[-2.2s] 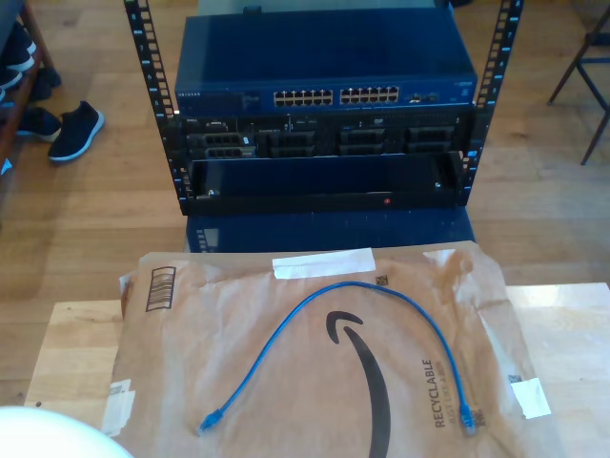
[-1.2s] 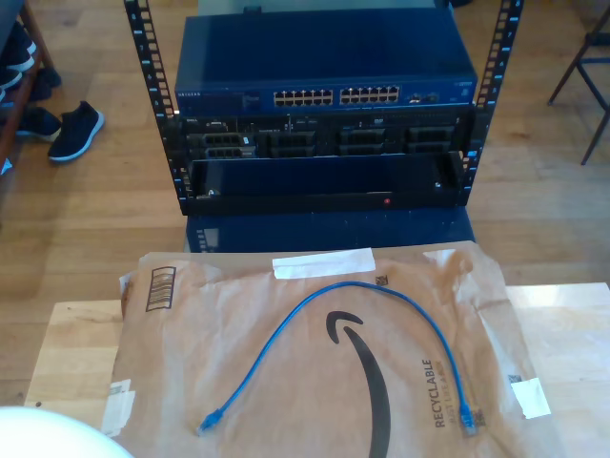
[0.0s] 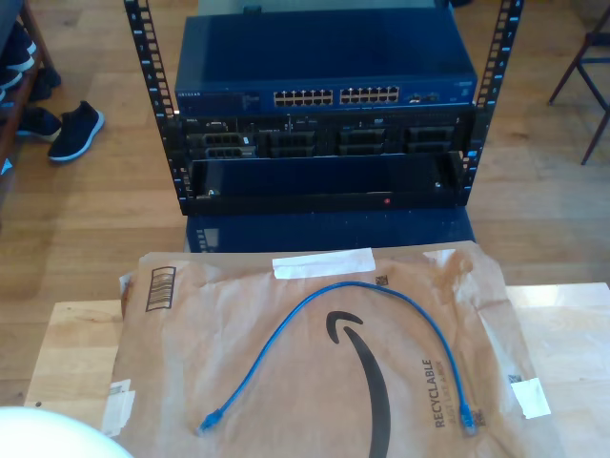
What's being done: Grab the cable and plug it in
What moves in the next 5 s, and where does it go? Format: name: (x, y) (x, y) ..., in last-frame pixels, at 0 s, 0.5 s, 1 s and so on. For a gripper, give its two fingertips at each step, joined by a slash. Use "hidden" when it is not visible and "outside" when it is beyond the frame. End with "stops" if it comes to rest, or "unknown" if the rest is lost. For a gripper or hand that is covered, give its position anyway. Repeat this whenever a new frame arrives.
blue ethernet cable: (345, 284) (345, 284) (345, 284) (345, 284) (345, 284) (345, 284) (345, 284) (345, 284) (349, 287) (404, 315) (452, 357)
robot's left gripper: outside outside outside outside outside outside outside/(81, 413) outside/(92, 420) outside/(92, 421) outside/(90, 404) (195, 316)/(206, 266)
robot's right gripper: outside outside outside outside outside (539, 329)/(584, 390) (328, 342)/(372, 389) (246, 337)/(287, 375) (257, 363)/(289, 389) (264, 356)/(266, 359) (352, 334)/(353, 338)

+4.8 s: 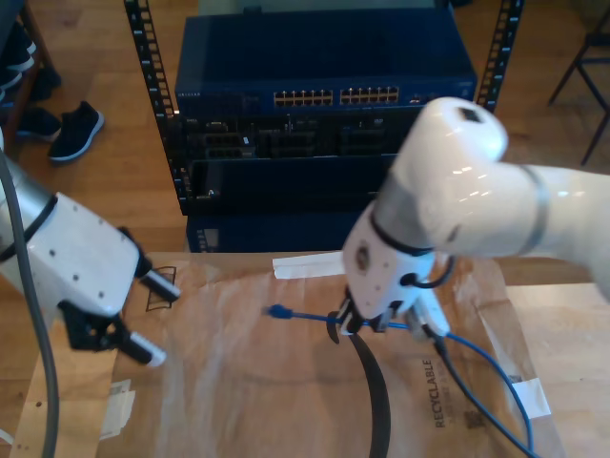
blue ethernet cable: (469, 344) (427, 376) (417, 363) (417, 333) (416, 335) (415, 336) (407, 339) (395, 344) (386, 345) (389, 327) (389, 321)
robot's left gripper: (150, 360)/(165, 303) (237, 278)/(247, 230) (242, 281)/(252, 241) (240, 218)/(252, 185) (247, 212)/(253, 193) (250, 213)/(255, 198) (253, 211)/(256, 201) (255, 209)/(256, 204) (239, 216)/(242, 214) (219, 182)/(224, 182) (210, 176)/(215, 176)
robot's right gripper: (346, 324)/(348, 329) (335, 319)/(335, 324) (325, 301)/(325, 306) (338, 258)/(338, 263) (335, 261)/(335, 266) (333, 263)/(333, 268) (332, 264)/(332, 269) (331, 252)/(333, 273) (373, 126)/(370, 201) (277, 107)/(281, 193) (286, 133)/(289, 220)

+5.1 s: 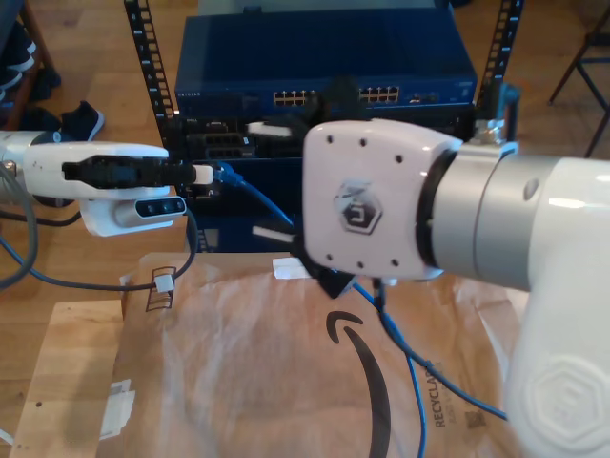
blue ethernet cable: (389, 321) (390, 323) (397, 328) (397, 330) (419, 336) (433, 335) (425, 330) (423, 330) (421, 330) (419, 330) (455, 324)
robot's left gripper: (210, 176)/(215, 176) (209, 180)/(215, 180) (223, 184)/(229, 185) (226, 186)/(233, 187) (232, 189)/(239, 190) (231, 188)/(238, 188) (230, 185)/(236, 186) (229, 185)/(236, 185) (227, 184)/(234, 184) (220, 183)/(227, 183) (221, 183)/(227, 183)
robot's right gripper: (265, 134)/(270, 222) (256, 144)/(262, 228) (255, 151)/(260, 222) (254, 160)/(257, 214) (253, 168)/(256, 205) (246, 167)/(247, 197) stops

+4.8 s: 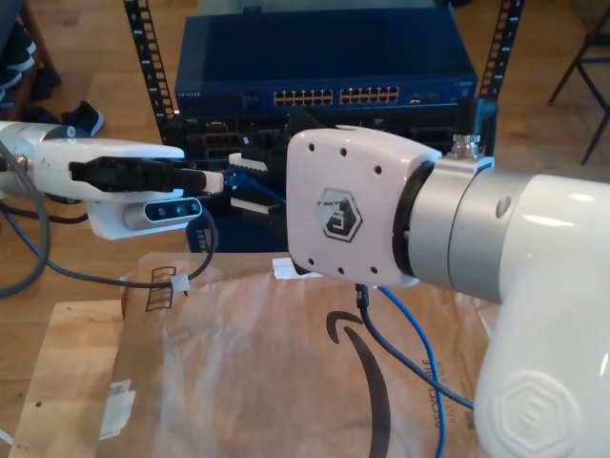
blue ethernet cable: (455, 324) (455, 324) (461, 307) (518, 309) (575, 310) (568, 308) (563, 307) (555, 308) (548, 332) (557, 325) (563, 330)
robot's left gripper: (220, 183)/(227, 183) (219, 184)/(228, 184) (131, 164)/(165, 162) outside/(14, 282) outside outside outside outside stops
robot's right gripper: (245, 166)/(246, 195) (245, 171)/(245, 187) (273, 131)/(273, 144) (416, 118)/(414, 126) (443, 167)/(445, 173) (433, 166)/(435, 173) (431, 166)/(433, 173) (427, 164)/(428, 171) (410, 200)/(411, 207) (450, 195)/(450, 202) (464, 200)/(464, 207)

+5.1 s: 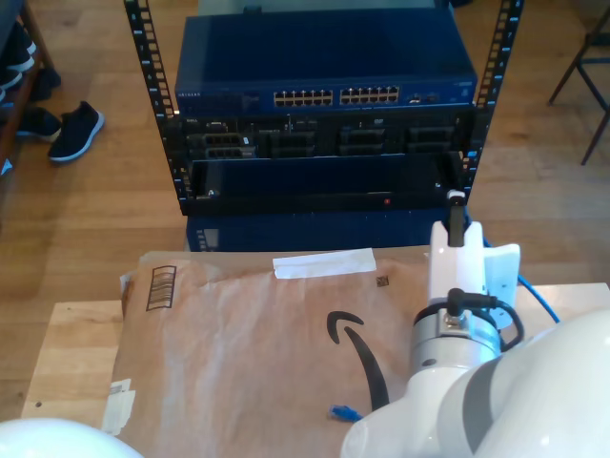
blue ethernet cable: (563, 332) (551, 343) (510, 343) (496, 324) (496, 301) (486, 286) (479, 276) (471, 266) (464, 253) (469, 249) (473, 246)
robot's right gripper: (458, 205)/(458, 212) (431, 226)/(432, 233) (382, 206)/(382, 212) (389, 174)/(389, 180) (415, 139)/(414, 146) (409, 134)/(407, 140) (409, 122)/(408, 127) (399, 118)/(398, 123) (397, 105)/(395, 110) stops

